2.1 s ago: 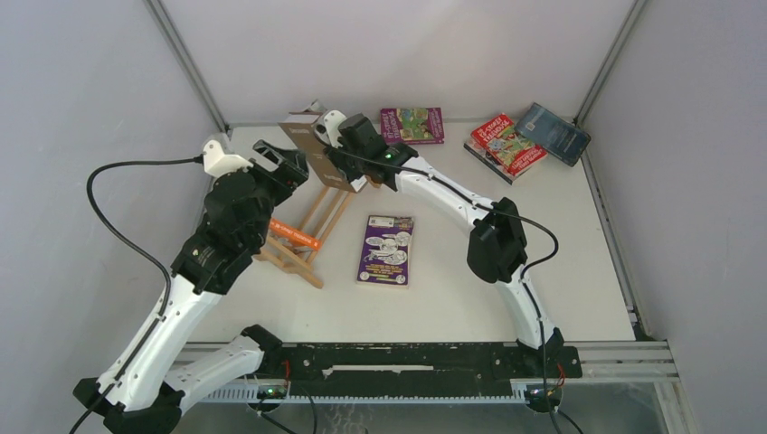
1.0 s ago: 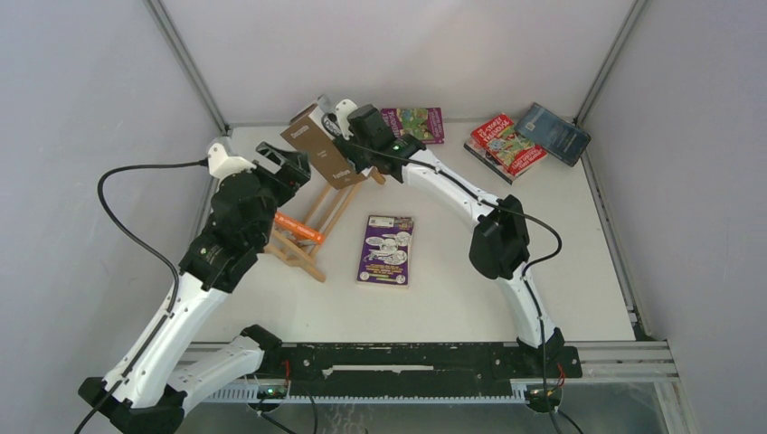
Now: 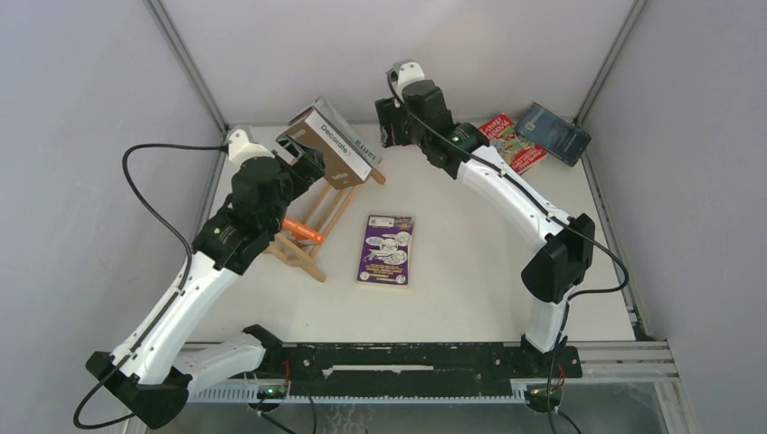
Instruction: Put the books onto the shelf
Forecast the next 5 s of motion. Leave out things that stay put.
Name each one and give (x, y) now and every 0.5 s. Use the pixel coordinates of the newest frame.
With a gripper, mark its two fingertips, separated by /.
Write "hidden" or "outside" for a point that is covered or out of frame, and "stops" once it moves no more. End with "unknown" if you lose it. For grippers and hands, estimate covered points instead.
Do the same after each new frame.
robot's left gripper: (293, 171)/(319, 151) (332, 166)/(361, 155) (338, 174)/(367, 169) (344, 164)/(372, 159) (340, 164)/(367, 159) (326, 158)/(352, 151) (315, 163)/(341, 155) (307, 166)/(333, 157) (302, 173)/(328, 164) stops
robot's right gripper: (386, 128)/(411, 119) (436, 114)/(460, 117) (431, 124)/(451, 129) (434, 118)/(453, 127) (430, 126)/(446, 135) (428, 131)/(439, 140) (427, 139)/(431, 142) (430, 141)/(430, 141) (432, 150)/(432, 150) (426, 138)/(432, 141) (411, 136)/(420, 139)

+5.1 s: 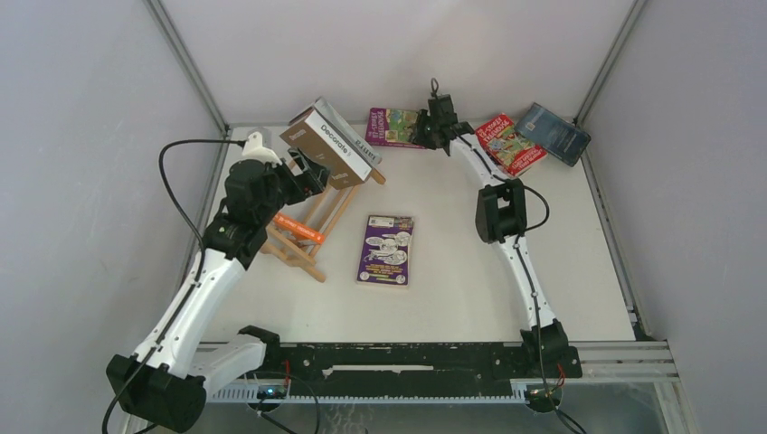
brown Decorate book: (325, 149) (325, 149) (325, 149) (325, 149) (320, 151) (313, 156) (305, 161) (301, 164) stops
grey book: (344, 134) (344, 134) (344, 134) (344, 134) (339, 137) (332, 142) (324, 146) (319, 149) stops
orange book: (288, 225) (288, 225) (288, 225) (288, 225) (282, 229) (271, 234) (261, 240) (255, 242) stops
wooden book rack: (312, 206) (312, 206) (312, 206) (312, 206) (307, 209) (298, 214) (289, 218) (284, 221) stops
robot's left gripper: (302, 178)/(328, 168) (304, 180)/(330, 170) (292, 182)/(316, 169) (276, 191)/(300, 177) (267, 218)/(289, 199) (266, 233)/(286, 212) (257, 236)/(278, 215) (249, 243)/(272, 221) (250, 228)/(273, 207) (283, 182)/(310, 166) (359, 120)/(389, 110)
robot's right gripper: (413, 140)/(421, 142) (436, 148)/(442, 150) (421, 135)/(433, 140) (397, 135)/(410, 139) (391, 136)/(397, 138) (372, 155)/(374, 156) (360, 161)/(361, 162) (347, 170)/(348, 171) (352, 167)/(355, 168) (373, 157)/(377, 159) (416, 132)/(421, 135)

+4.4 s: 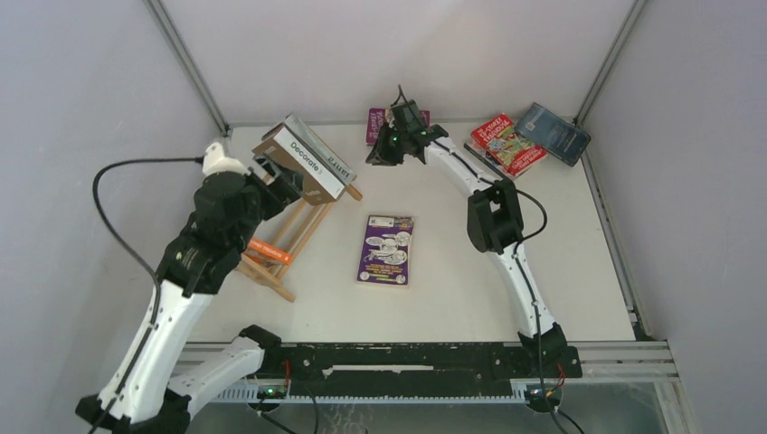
robot's left gripper: (275, 190)/(302, 173) (349, 126)/(379, 115) (387, 132)/(412, 122) (381, 129)/(399, 112) (403, 118)/(423, 105) (385, 158)/(412, 152) (361, 245)/(387, 244) (356, 271)/(383, 269) (352, 270)/(380, 268) (358, 271)/(385, 271) (362, 268)/(387, 268)
robot's right gripper: (370, 160)/(375, 162) (410, 134)/(415, 136) (443, 123)/(448, 126) (441, 128)/(446, 132) (451, 137)/(456, 140) (428, 160)/(436, 163) (412, 216)/(427, 219) (408, 232)/(424, 236) (405, 244)/(420, 248) (395, 251)/(408, 254) (403, 249)/(403, 249)

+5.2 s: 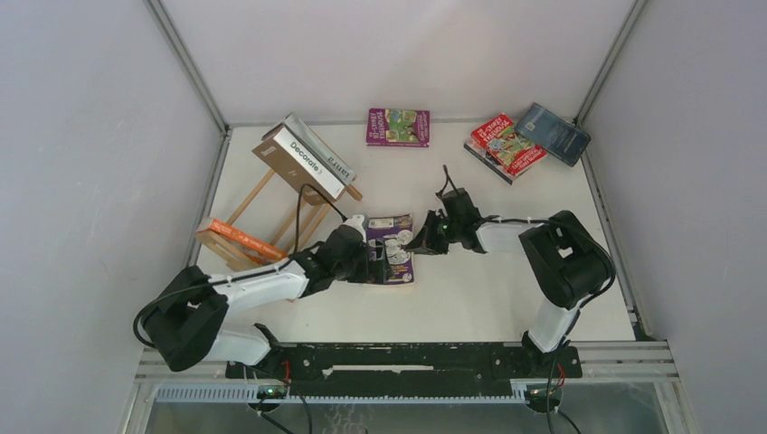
dark purple book: (389, 249) (393, 253) (394, 247) (385, 247) (362, 233) (327, 216) (288, 199) (264, 208) (259, 214) stops
robot's left gripper: (365, 272)/(392, 273) (371, 263)/(395, 259) (384, 253)/(392, 250) (380, 250)/(384, 248) (360, 236)/(365, 234) (335, 209)/(341, 205) (292, 209)/(297, 204) (269, 218)/(274, 213) (264, 220)/(269, 215) (265, 221)/(269, 216) (263, 227)/(267, 222)
robot's right gripper: (408, 250)/(408, 250) (413, 251)/(413, 251) (413, 250)/(413, 250) (410, 247)/(413, 252) (418, 237)/(427, 246) (423, 216)/(433, 224) (414, 202)/(425, 209) (395, 192)/(406, 199) (387, 188)/(398, 195) (385, 190)/(395, 197) (383, 192)/(394, 200)

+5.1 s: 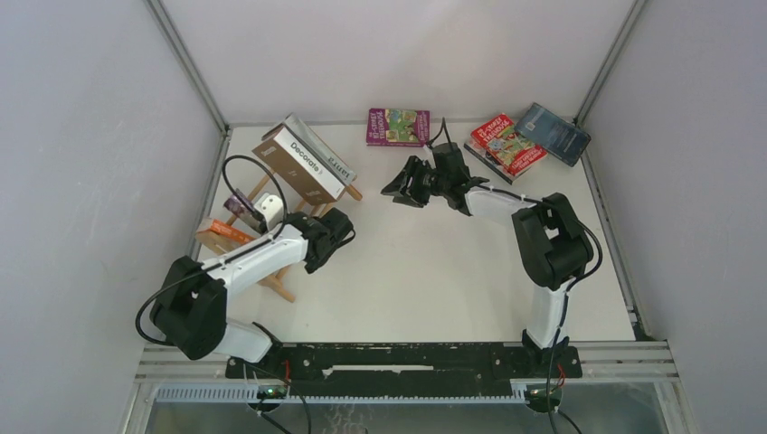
robot's left gripper: (263, 226)/(267, 221) (260, 228)/(264, 223) (254, 239)/(267, 222) (257, 234)/(266, 222) (254, 234)/(263, 223) (252, 234)/(260, 223) (249, 235)/(257, 224) (243, 236)/(250, 227) (239, 236)/(245, 228) (237, 231)/(245, 223) (234, 230)/(242, 223)
robot's right gripper: (383, 192)/(393, 199) (382, 191)/(392, 198) (380, 189)/(391, 196) (377, 191)/(388, 198) (373, 190)/(384, 196) (353, 199)/(353, 199) (322, 207)/(322, 207) (301, 219)/(301, 219) (284, 219)/(284, 219) (284, 225)/(284, 225) (318, 198)/(318, 198)

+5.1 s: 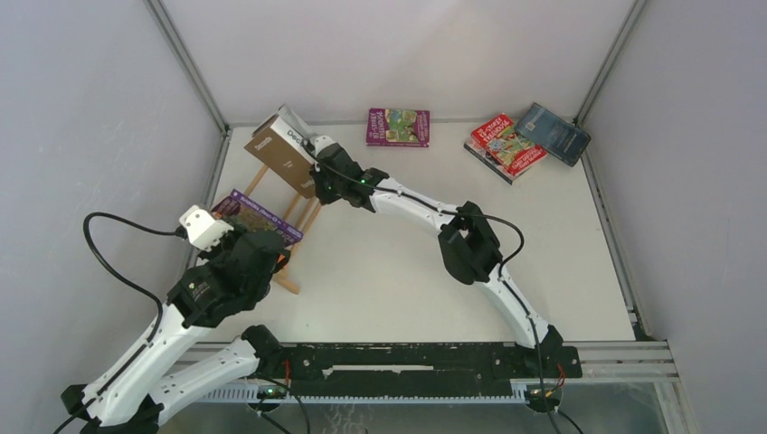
dark purple book: (259, 218) (259, 218) (259, 220) (260, 223) (258, 227) (255, 231) stops
robot's left gripper: (232, 230)/(239, 224) (231, 231)/(237, 225) (226, 234)/(233, 227) (225, 231)/(232, 225) (227, 231)/(235, 225) (227, 230)/(235, 224) (228, 229)/(236, 223) (229, 230)/(244, 218) (264, 216)/(290, 201) (303, 206)/(333, 198) (318, 195)/(353, 193)
robot's right gripper: (320, 191)/(320, 191) (313, 191)/(313, 191) (291, 204)/(291, 204) (272, 217)/(272, 217) (274, 224)/(274, 224) (271, 236)/(271, 236) (275, 234)/(276, 234) (292, 209)/(298, 203) (373, 177)/(387, 173) (421, 151)/(439, 155) (419, 137)/(438, 143)

